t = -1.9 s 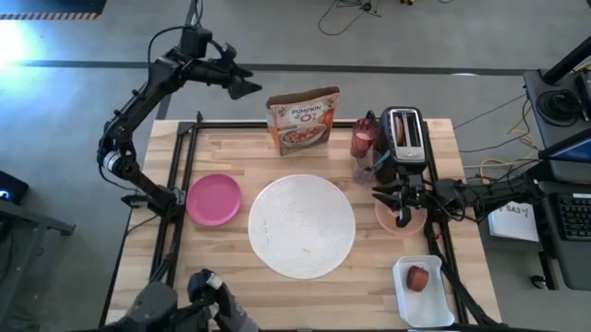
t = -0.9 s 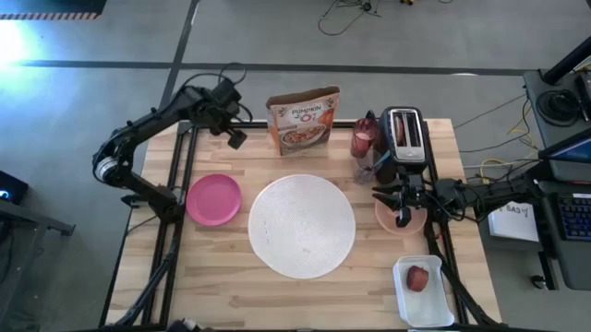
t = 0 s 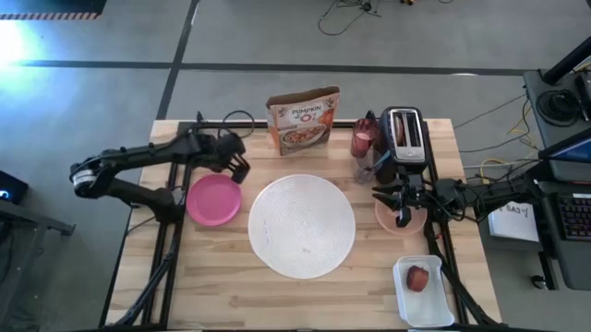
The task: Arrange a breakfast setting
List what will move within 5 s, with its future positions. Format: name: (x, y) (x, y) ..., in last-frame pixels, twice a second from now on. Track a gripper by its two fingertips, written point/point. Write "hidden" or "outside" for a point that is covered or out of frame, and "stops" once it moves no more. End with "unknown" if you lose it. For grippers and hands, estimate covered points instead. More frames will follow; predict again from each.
pink plate: (213, 199) (213, 199) (213, 199) (213, 199) (213, 199) (213, 199) (213, 199) (214, 199) (221, 197) (246, 198) (274, 219)
robot's left gripper: (222, 159)/(241, 171) (229, 160)/(249, 173) (230, 168)/(250, 178) (228, 172)/(245, 178) (235, 189)/(244, 192) (237, 201)/(244, 207) (234, 204)/(241, 209) (235, 211)/(239, 214) (239, 214)/(241, 217) (258, 218)/(258, 219) (271, 247)/(271, 247)

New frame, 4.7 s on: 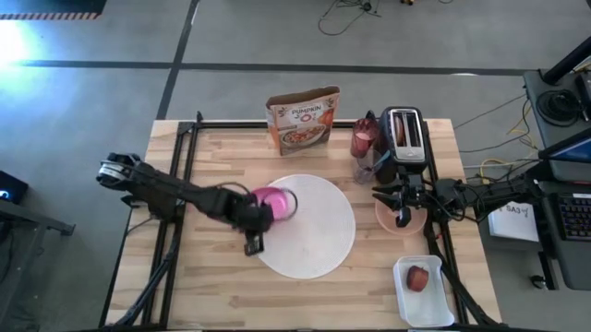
pink plate: (261, 208) (283, 226) (279, 231) stops
robot's left gripper: (264, 231)/(264, 231) (274, 251)/(274, 251) (273, 259)/(272, 261) (269, 251)/(267, 259) (252, 240)/(252, 248) (249, 240)/(251, 248) (245, 223)/(250, 229) (239, 218)/(244, 224) (238, 217)/(243, 223) (234, 217)/(239, 223) (232, 217)/(237, 223)
robot's right gripper: (372, 195)/(372, 190) (372, 195)/(372, 190) (372, 195)/(372, 190) (372, 195)/(372, 190) (372, 195)/(372, 190) (371, 196)/(372, 191) (375, 189)/(375, 184) (374, 181)/(375, 177) (383, 187)/(386, 187) (378, 215)/(382, 214) (376, 218)/(380, 216)

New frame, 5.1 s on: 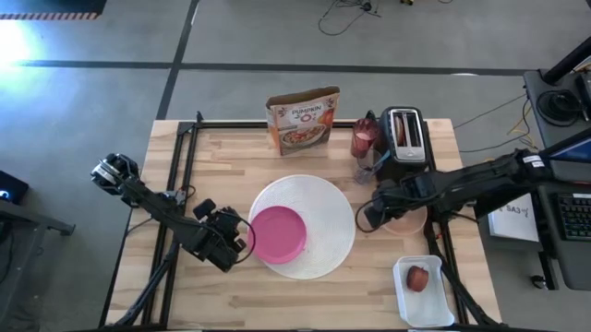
translucent peach bowl: (401, 210) (401, 210) (399, 209) (375, 206) (334, 218) (332, 224) stops
robot's left gripper: (232, 217)/(237, 223) (231, 216)/(236, 222) (231, 216)/(236, 222) (232, 215)/(237, 221) (232, 215)/(237, 222) (232, 216)/(237, 223) (233, 217)/(238, 223) (236, 203)/(239, 211) (253, 161)/(256, 169) (263, 122)/(266, 131) (282, 94)/(284, 103)
robot's right gripper: (375, 218)/(379, 217) (374, 223)/(377, 220) (376, 227)/(377, 227) (349, 230)/(349, 229) (333, 248)/(333, 248) (334, 252)/(334, 251) (335, 255)/(333, 246) (335, 244)/(333, 235) (335, 208)/(334, 199) (343, 184)/(343, 172) (355, 180)/(355, 168)

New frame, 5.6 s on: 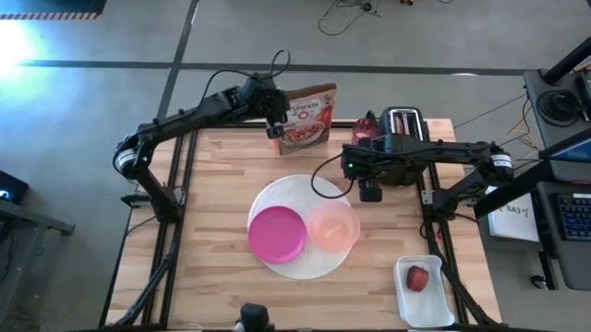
orange cereal bag: (302, 118) (279, 119) (241, 125) (218, 130) (206, 132) (199, 133) stops
robot's left gripper: (285, 103)/(286, 108) (274, 114)/(274, 114) (233, 117)/(233, 117) (203, 128)/(203, 128) (193, 139)/(193, 139) (194, 136)/(194, 136) (195, 135)/(196, 136) (189, 121)/(197, 125) (226, 128)/(231, 133) (241, 143)/(245, 150) (242, 144)/(245, 151)
robot's right gripper: (358, 180)/(357, 168) (358, 180)/(357, 168) (358, 180)/(358, 168) (358, 180)/(358, 168) (357, 180)/(358, 168) (358, 180)/(359, 168) (358, 180)/(359, 169) (358, 180)/(360, 169) (365, 181)/(369, 171) (360, 168)/(367, 160) (355, 166)/(362, 159)

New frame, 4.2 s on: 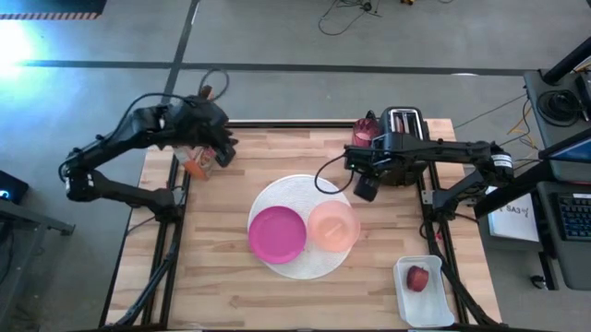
clear cup with blue spoon: (367, 167) (367, 167) (367, 167) (367, 167) (367, 167) (367, 167) (367, 167) (366, 166) (365, 165) (343, 159) (323, 153)
robot's left gripper: (233, 135)/(238, 141) (241, 145)/(245, 152) stops
robot's right gripper: (364, 179)/(369, 169) (361, 164)/(368, 157) (356, 166)/(363, 159) (358, 165)/(365, 158) (362, 161)/(370, 154) (359, 166)/(366, 158) (357, 168)/(364, 161) (359, 167)/(362, 164) (359, 168)/(359, 168) (345, 166)/(345, 166) (324, 160)/(324, 160)

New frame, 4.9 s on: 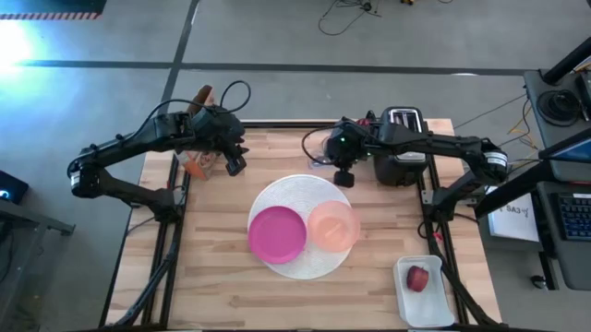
clear cup with blue spoon: (325, 155) (317, 147) (308, 138) (300, 130) (301, 134) stops
robot's right gripper: (327, 159)/(327, 159) (316, 154)/(316, 154) (306, 146)/(306, 146) (301, 134)/(301, 134) (305, 132)/(305, 132) (304, 138)/(304, 136) (304, 138)/(304, 135) (308, 131)/(308, 129) (334, 130)/(335, 128) (352, 134)/(353, 132) (357, 140)/(359, 137)

